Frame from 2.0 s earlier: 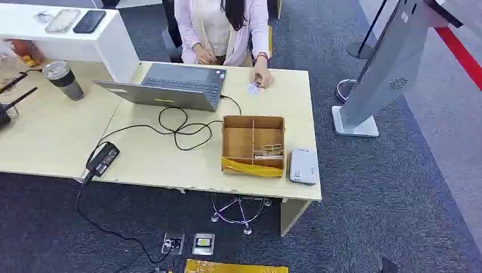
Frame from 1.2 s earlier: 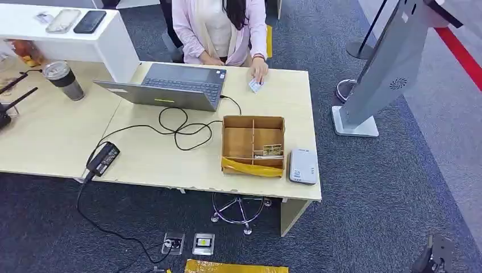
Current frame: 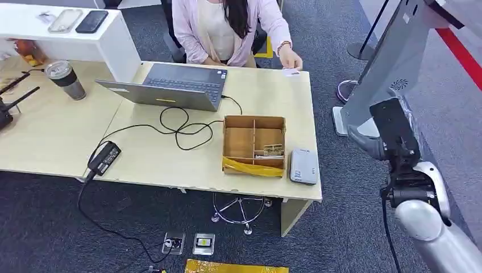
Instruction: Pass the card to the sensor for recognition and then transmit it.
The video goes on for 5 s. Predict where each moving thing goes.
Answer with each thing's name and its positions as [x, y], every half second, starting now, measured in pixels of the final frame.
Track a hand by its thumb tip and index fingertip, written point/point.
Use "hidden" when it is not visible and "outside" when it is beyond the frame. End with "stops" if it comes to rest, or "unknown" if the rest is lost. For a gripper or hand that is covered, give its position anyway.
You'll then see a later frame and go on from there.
white ID card: [291, 72] [324, 94] [323, 112] [324, 113] [323, 116] [322, 118] hidden [316, 155] [313, 159] [309, 164] [307, 165]
human hand on the left: [218, 63]/[221, 67] [213, 64]/[217, 68] [213, 64]/[217, 68] [213, 64]/[217, 68] [214, 64]/[218, 68] [217, 62]/[221, 67] [225, 48]/[227, 53] [224, 5]/[226, 9] [221, 4]/[224, 8] [219, 4]/[221, 7] [216, 3]/[219, 6]
human hand on the right: [291, 67]/[299, 70] [317, 87]/[329, 97] [317, 105]/[325, 114] [321, 107]/[325, 115] [307, 82]/[303, 93] [268, 25]/[255, 38] [232, 12]/[228, 17] [232, 12]/[227, 16] [233, 8]/[228, 11] [233, 5]/[228, 6] [234, 1]/[229, 2]
five-fingered robot hand: [349, 130]/[390, 91] [329, 122]/[351, 87] [323, 119]/[341, 91] [324, 118]/[336, 98] [325, 119]/[332, 109] [323, 124]/[329, 116] [321, 142]/[327, 134] [319, 157]/[325, 149] [315, 163]/[321, 154] [311, 168]/[317, 159] [309, 170]/[315, 161]

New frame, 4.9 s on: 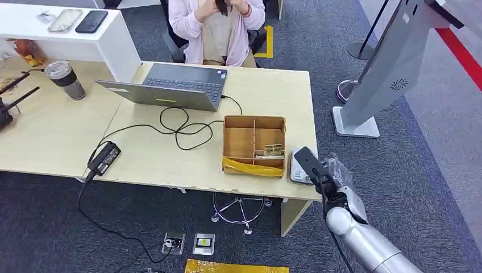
white ID card: [307, 167] [310, 154] [313, 140] [316, 126] [305, 108] [291, 101] [285, 104] [274, 102] [263, 100] [259, 99] [259, 99]
human hand on the left: [217, 3]/[219, 6] [214, 3]/[216, 5] [211, 3]/[214, 4] [208, 2]/[211, 2] [213, 29]/[215, 33] [213, 47]/[217, 52] [209, 47]/[212, 53] [210, 35]/[212, 40] [211, 24]/[212, 27] [210, 16]/[212, 18] [210, 10]/[211, 11]
human hand on the right: [233, 2]/[229, 2] [234, 1]/[230, 2] [235, 1]/[230, 1] [236, 1]/[231, 1] [243, 30]/[243, 37] [267, 101]/[276, 112] [275, 94]/[276, 102] [255, 56]/[253, 61] [234, 17]/[230, 21] [229, 4]/[224, 7] [235, 7]/[230, 12]
five-fingered robot hand: [308, 173]/[314, 164] [313, 158]/[318, 149] [318, 144]/[322, 134] [323, 129]/[326, 119] [307, 115]/[312, 104] [296, 110]/[300, 97] [295, 111]/[301, 97] [285, 114]/[298, 98] [276, 117]/[295, 99] [267, 126]/[287, 105] [260, 138]/[276, 116]

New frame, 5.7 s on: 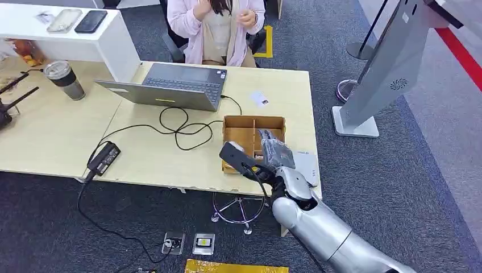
divided cardboard box with yellow tape: [254, 146] [254, 146] [254, 146] [254, 146] [254, 146] [254, 146] [254, 146] [254, 146] [254, 146] [255, 158] [254, 159]
human hand on the right: [243, 12]/[239, 18] [254, 0]/[250, 1] outside outside [229, 2]/[223, 7] [228, 1]/[222, 5] stops
five-fingered robot hand: [249, 155]/[261, 130] [249, 156]/[261, 133] [251, 154]/[264, 130] [252, 154]/[263, 130] [257, 154]/[266, 131] [267, 154]/[276, 132] [271, 154]/[279, 133] [274, 155]/[284, 139] [275, 155]/[283, 145] [273, 159]/[282, 145] [270, 157]/[278, 141]

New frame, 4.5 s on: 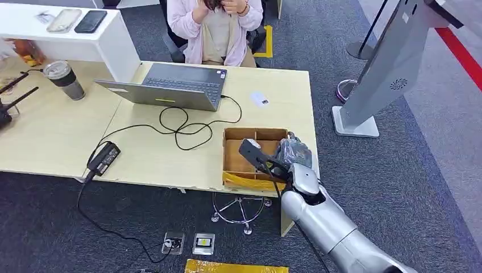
human hand on the left: [206, 3]/[207, 1] [206, 3]/[207, 1] [206, 3]/[207, 1] [206, 3]/[206, 1] [207, 11]/[215, 15] [200, 28]/[216, 25] [200, 23]/[210, 21] [210, 5]/[223, 3] [212, 5]/[223, 2] [214, 5]/[226, 2] [215, 9]/[228, 8]
human hand on the right: [227, 1]/[221, 3] [227, 1]/[221, 3] [227, 1]/[221, 3] [227, 1]/[221, 2] [236, 14]/[222, 24] [242, 45]/[228, 61] [221, 11]/[211, 31] [227, 3]/[218, 14] [230, 3]/[221, 12] [231, 3]/[224, 13] [230, 10]/[221, 20]
five-fingered robot hand: [273, 159]/[282, 145] [270, 157]/[278, 141] [271, 149]/[280, 127] [275, 130]/[288, 95] [270, 136]/[280, 102] [265, 146]/[274, 116] [266, 154]/[276, 124] [264, 164]/[275, 134] [267, 165]/[279, 136] [271, 167]/[284, 138] [273, 167]/[285, 139]

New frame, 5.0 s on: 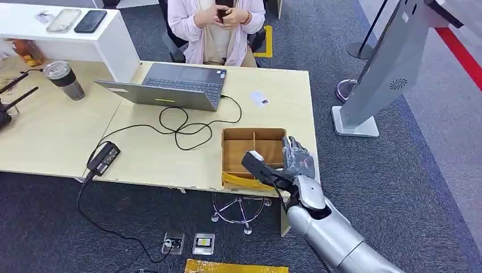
yellow patterned card: hidden [272, 164] [260, 165] [260, 165] hidden [258, 165] stops
human hand on the left: [215, 9]/[228, 8] [209, 5]/[220, 2] [203, 5]/[209, 2] [202, 5]/[206, 2] [200, 7]/[205, 3] [196, 12]/[206, 7] [197, 9]/[208, 3] [199, 6]/[209, 1] [200, 5]/[204, 1] stops
human hand on the right: [230, 10]/[221, 20] [231, 19]/[220, 29] [221, 4]/[210, 12] [221, 2]/[209, 6] [227, 7]/[215, 11] [215, 8]/[210, 19] [220, 7]/[212, 15] [224, 6]/[215, 10] [228, 2]/[222, 4] stops
five-fingered robot hand: [273, 167]/[285, 139] [271, 167]/[279, 152] [257, 167]/[265, 152] [257, 164]/[267, 132] [258, 156]/[267, 124] [252, 164]/[261, 131] [252, 167]/[260, 134] [252, 170]/[259, 138] [250, 171]/[257, 141] [248, 171]/[253, 144] [248, 172]/[251, 149]

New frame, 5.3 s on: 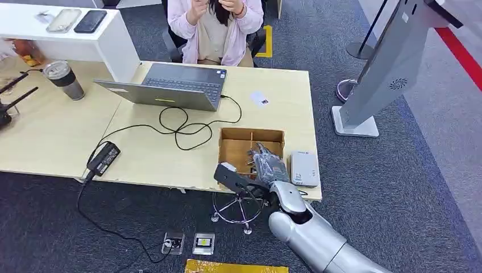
yellow patterned card: [256, 164] hidden hidden hidden hidden hidden hidden [260, 104] [257, 92] [256, 89] [256, 94]
human hand on the left: [203, 4]/[207, 1] [209, 6]/[214, 1] [207, 6]/[211, 2] [203, 6]/[205, 2] [206, 9]/[209, 7] [216, 26]/[218, 31] [254, 102]/[252, 114] [258, 99]/[256, 110] [255, 88]/[253, 96] [236, 51]/[239, 57] [221, 20]/[227, 26]
human hand on the right: [224, 1]/[218, 1] [222, 1]/[217, 2] [223, 2]/[218, 2] [224, 2]/[220, 2] [227, 5]/[222, 4] [239, 14]/[235, 20] [261, 35]/[265, 44] [268, 44]/[273, 52] [264, 43]/[268, 51] [244, 24]/[244, 32] [228, 8]/[225, 17]
five-fingered robot hand: [249, 172]/[251, 152] [250, 172]/[252, 158] [248, 162]/[251, 149] [243, 143]/[248, 131] [239, 125]/[245, 111] [246, 119]/[251, 104] [252, 119]/[257, 106] [252, 119]/[258, 106] [252, 126]/[259, 96] [322, 156]/[334, 127] [392, 181]/[409, 165]

